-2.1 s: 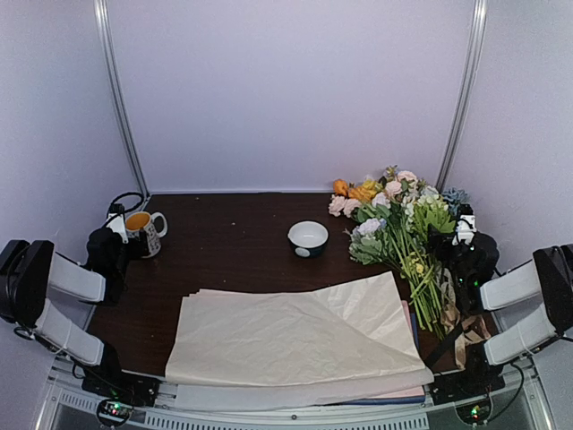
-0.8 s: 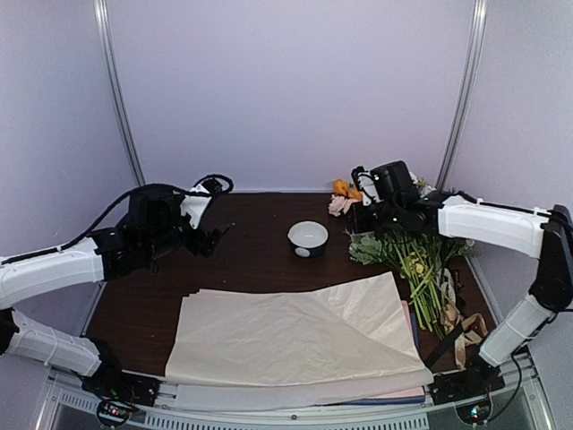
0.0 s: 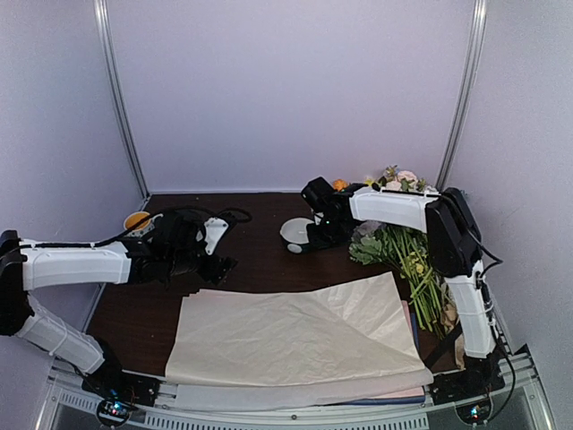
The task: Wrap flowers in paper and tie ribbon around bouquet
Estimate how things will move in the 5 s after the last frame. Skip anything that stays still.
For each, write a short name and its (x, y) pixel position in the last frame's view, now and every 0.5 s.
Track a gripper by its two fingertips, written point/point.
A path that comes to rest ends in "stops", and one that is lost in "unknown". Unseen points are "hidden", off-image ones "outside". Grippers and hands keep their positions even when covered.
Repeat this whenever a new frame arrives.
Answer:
dark bowl with white interior: (299, 236) (287, 230) (280, 227) (288, 233) (266, 223) (219, 212) (199, 206) (189, 202) stops
peach and cream wrapping paper: (297, 335) (297, 335) (297, 335) (297, 335) (297, 335) (297, 335) (297, 335) (297, 335) (297, 335) (297, 335) (297, 288)
robot's left gripper: (211, 242)/(235, 263) (225, 246)/(242, 263) (297, 230)/(300, 242) (304, 234)/(304, 239) (278, 210)/(279, 214) (239, 205)/(239, 208) (208, 223)/(209, 224) (185, 221)/(186, 223) (211, 205)/(225, 219) (215, 264)/(230, 279) (208, 245)/(225, 261)
robot's right gripper: (320, 246)/(323, 246) (279, 234)/(281, 234) (361, 201)/(363, 202) (382, 219)/(385, 219) (391, 215)/(394, 214) (414, 198)/(418, 198) (430, 187)/(436, 187) (430, 196)/(437, 195) (383, 262)/(405, 258) (375, 286)/(388, 285) (372, 236)/(372, 236)

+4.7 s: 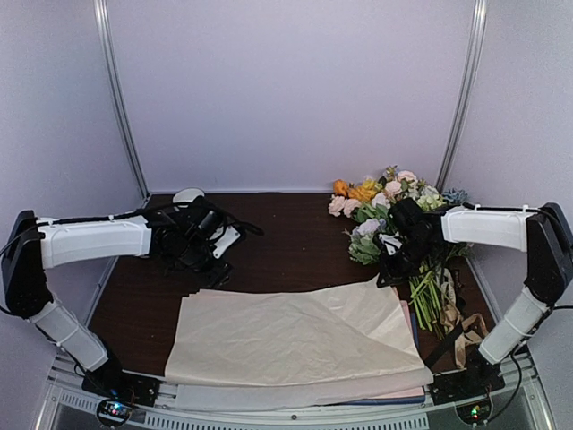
peach and cream wrapping paper: (297, 335) (296, 264) (289, 210) (264, 256) (269, 272) (275, 279) (276, 289) (274, 296) (273, 297) (267, 287) (301, 243)
robot's left gripper: (214, 264)/(229, 279) (194, 210)/(215, 227) (152, 197)/(180, 206) (190, 260)/(213, 255) (227, 274)/(246, 265) (257, 268)/(263, 265) (250, 256)/(251, 256) (235, 273)/(235, 273) (234, 273)/(235, 273) (223, 264)/(223, 264) (196, 235)/(196, 235)
robot's right gripper: (379, 285)/(379, 285) (379, 152)/(380, 152) (317, 176)/(318, 176) (258, 320)/(258, 320) (252, 337)/(252, 336) (250, 338)/(250, 337) (257, 348)/(264, 309) (350, 268)/(371, 271) (334, 278)/(351, 284) (331, 255)/(331, 256) (410, 177)/(411, 177)

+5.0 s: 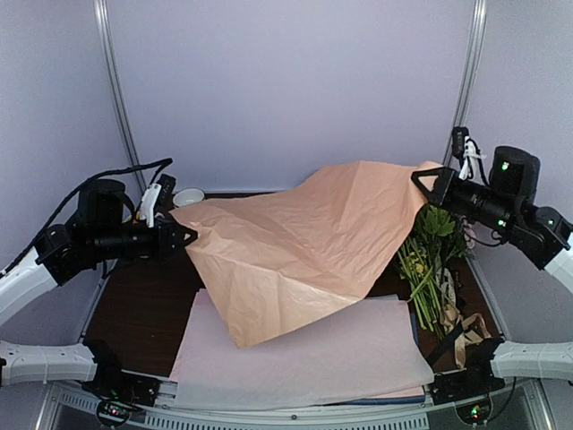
peach and cream wrapping paper: (302, 243) (293, 270) (293, 274) (284, 270) (282, 277) (283, 288) (281, 290) stops
white and green flower bunch: (431, 219) (431, 219) (431, 219) (431, 219) (431, 219) (431, 219) (431, 219) (431, 219) (431, 219) (430, 219) (439, 201)
robot's left gripper: (196, 235)/(196, 235) (196, 298)/(196, 298) (198, 286)/(199, 286) (195, 291)/(196, 291) (195, 315)/(195, 315) (193, 294)/(207, 296) (210, 279)/(224, 282) (209, 308)/(222, 310) (207, 230)/(232, 238) (204, 226)/(228, 236) (204, 226)/(228, 237)
robot's right gripper: (410, 177)/(411, 177) (407, 261)/(408, 261) (409, 260)/(409, 260) (401, 264)/(402, 264) (391, 247)/(392, 247) (424, 224)/(439, 227) (354, 260)/(368, 255) (331, 294)/(341, 286) (425, 235)/(441, 238) (430, 252)/(437, 253) (434, 251)/(435, 251)

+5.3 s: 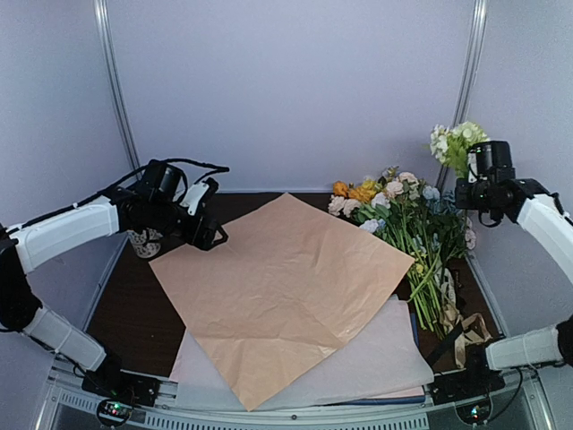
white and green flower bunch: (459, 161) (417, 115) (362, 135) (308, 155) (289, 173) (275, 221) (278, 230) stops
blue flower bunch: (447, 219) (447, 219) (447, 219) (447, 219) (447, 219) (447, 219) (447, 219) (447, 219) (447, 219) (448, 218) (429, 168)
robot's left gripper: (203, 227)/(226, 238) (245, 205)/(256, 226) (285, 234)/(289, 244) (291, 240)/(293, 245) (290, 238)/(290, 239) (272, 264)/(276, 263) (263, 263)/(281, 260) (255, 255)/(274, 255) (252, 258)/(271, 259) stops
robot's right gripper: (465, 193)/(466, 193) (401, 160)/(402, 160) (291, 216)/(291, 216) (284, 214)/(285, 214) (321, 195)/(332, 197) (445, 234)/(461, 242) (444, 262)/(450, 264) (452, 252)/(453, 252) (446, 247)/(459, 251) (449, 253)/(450, 253) (480, 192)/(481, 192)

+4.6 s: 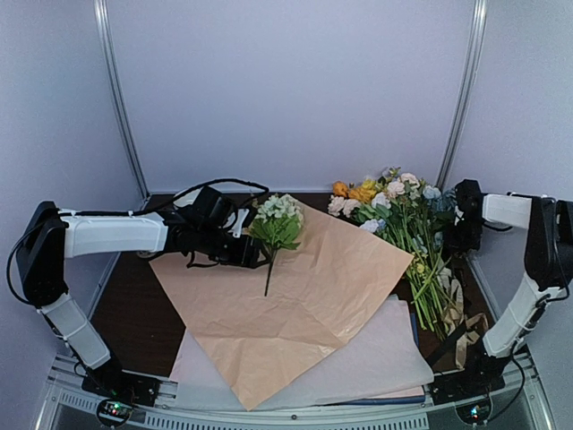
blue flower bunch: (449, 218) (422, 150) (370, 114) (242, 210) (243, 235) (242, 235) (233, 239) (221, 248) stops
robot's left gripper: (250, 258)/(270, 260) (248, 252)/(269, 256) (229, 250)/(250, 251) (207, 266)/(229, 266) (219, 277)/(240, 278) (220, 267)/(241, 270) (220, 263)/(241, 266) stops
robot's right gripper: (454, 248)/(455, 248) (487, 174)/(488, 174) (365, 160)/(366, 160) (252, 242)/(253, 242) (299, 219)/(313, 219) (446, 244)/(453, 248) (442, 250)/(448, 253) (438, 250)/(445, 253) (438, 250)/(439, 250) (436, 247)/(442, 251) (438, 254)/(440, 255)

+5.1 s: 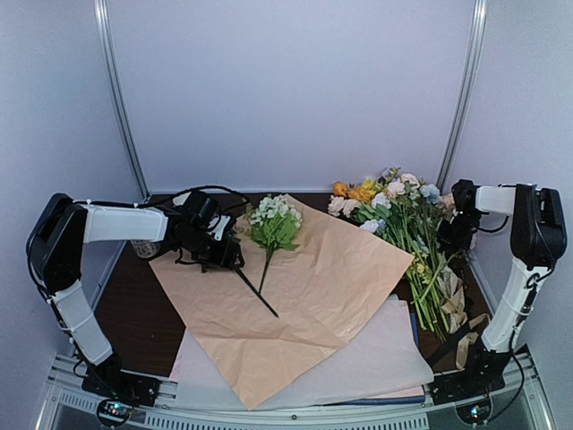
peach flower stem: (449, 240) (454, 226) (417, 225) (329, 237) (257, 247) stops
pink rose stem: (458, 244) (458, 244) (458, 244) hidden hidden hidden (458, 244) (458, 243) (453, 240) (446, 221) (390, 163)
robot's left gripper: (222, 261)/(243, 264) (222, 260)/(243, 264) (221, 253)/(242, 256) (213, 251)/(235, 254) (204, 256)/(225, 259) (189, 256)/(211, 255) (202, 252)/(223, 252) (214, 251)/(234, 252) (205, 239)/(228, 240) (195, 227)/(217, 230) (185, 228)/(208, 232)
robot's right gripper: (442, 251)/(444, 251) (456, 231)/(458, 232) (452, 194)/(454, 194) (304, 205)/(305, 205) (266, 265)/(276, 265) (350, 205)/(361, 209) (443, 235)/(452, 239) (433, 250)/(441, 253) (433, 254)/(437, 256) (451, 233)/(452, 233) (461, 178)/(462, 178)

